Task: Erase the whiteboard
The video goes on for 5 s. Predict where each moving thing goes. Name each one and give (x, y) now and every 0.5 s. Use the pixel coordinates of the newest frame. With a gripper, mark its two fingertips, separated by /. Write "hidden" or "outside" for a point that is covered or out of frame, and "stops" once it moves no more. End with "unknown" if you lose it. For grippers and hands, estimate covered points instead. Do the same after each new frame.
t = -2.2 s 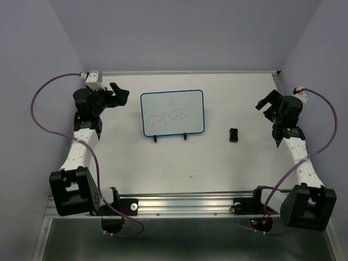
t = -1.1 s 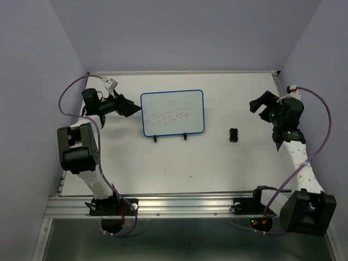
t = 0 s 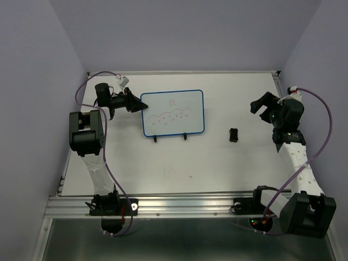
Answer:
black bone-shaped eraser: (234, 135) (234, 135) (234, 135) (233, 135) (227, 131) (200, 115) (174, 105) (167, 110) (173, 104) (169, 112) (173, 112)
robot's right gripper: (251, 102)/(266, 109) (251, 103)/(265, 111) (230, 122)/(246, 127) (229, 132)/(238, 134) (226, 129)/(230, 129) (191, 102)/(195, 101) (171, 103)/(175, 101) (167, 107)/(170, 105) (174, 99)/(178, 98) (161, 119)/(164, 117) (179, 106)/(183, 105)

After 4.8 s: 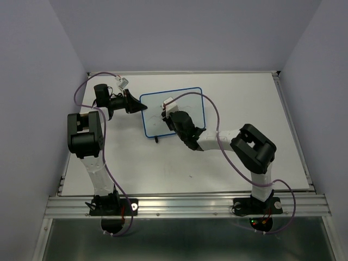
black bone-shaped eraser: (166, 116) (184, 105) (162, 126) (162, 118) (162, 110) (165, 109) (185, 98) (174, 103) (169, 106) (167, 112) (165, 118)
robot's right gripper: (167, 115)/(170, 113) (184, 103)/(187, 102) (163, 124)/(165, 122) (181, 98)/(184, 97) (165, 104)/(168, 102) (165, 108)/(168, 106) (187, 95)/(190, 94) (161, 111)/(164, 109) (176, 97)/(180, 96) (175, 96)/(179, 95) (161, 120)/(164, 118)

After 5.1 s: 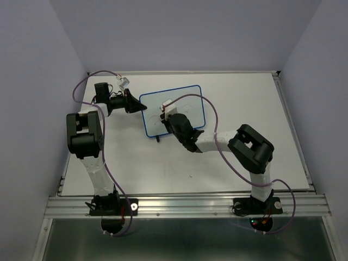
black bone-shaped eraser: (165, 120) (187, 106) (184, 110) (175, 116) (196, 102) (190, 107) (183, 113) (186, 110) (175, 117) (159, 121) (158, 123)
robot's right gripper: (165, 118)/(168, 116) (190, 103)/(193, 102) (181, 109)/(184, 107) (172, 116)/(175, 114) (199, 100)/(202, 99) (184, 110)/(186, 108) (181, 114)/(183, 112) (195, 105)/(198, 103) (171, 119)/(173, 117) (159, 122)/(161, 119) (153, 117)/(155, 114)

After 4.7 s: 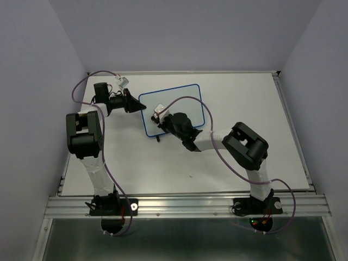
black bone-shaped eraser: (156, 120) (160, 124) (158, 123) (154, 115) (154, 116) (150, 122) (147, 127) (152, 127) (155, 125) (152, 123) (148, 121)
robot's right gripper: (156, 118)/(158, 116) (158, 121)/(160, 119) (160, 122)/(162, 119) (156, 112)/(158, 110) (157, 112)/(160, 111) (150, 121)/(151, 119) (146, 127)/(147, 124) (151, 126)/(153, 124) (161, 126)/(163, 124) (155, 123)/(156, 120) (149, 120)/(150, 118)

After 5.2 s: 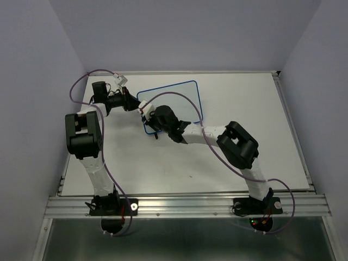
black bone-shaped eraser: (146, 121) (150, 120) (161, 119) (156, 124) (156, 118) (163, 109) (151, 115) (145, 121) (142, 128) (147, 137) (147, 138)
robot's right gripper: (147, 119)/(149, 117) (151, 119)/(153, 117) (166, 114)/(168, 112) (156, 123)/(157, 120) (158, 117)/(160, 115) (165, 107)/(167, 106) (151, 116)/(153, 115) (145, 120)/(147, 118) (139, 133)/(140, 131) (145, 134)/(145, 134) (156, 120)/(157, 119)

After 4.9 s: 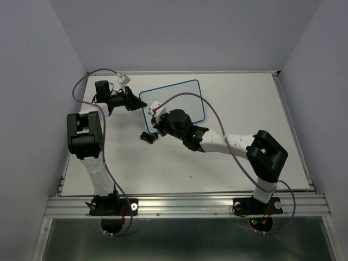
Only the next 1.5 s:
robot's left gripper: (146, 103)/(147, 104) (142, 100)/(148, 106) (129, 89)/(141, 95) (81, 104)/(95, 90)
robot's right gripper: (151, 121)/(151, 121) (188, 103)/(205, 100) (238, 98)/(254, 106) (260, 105)/(274, 117)

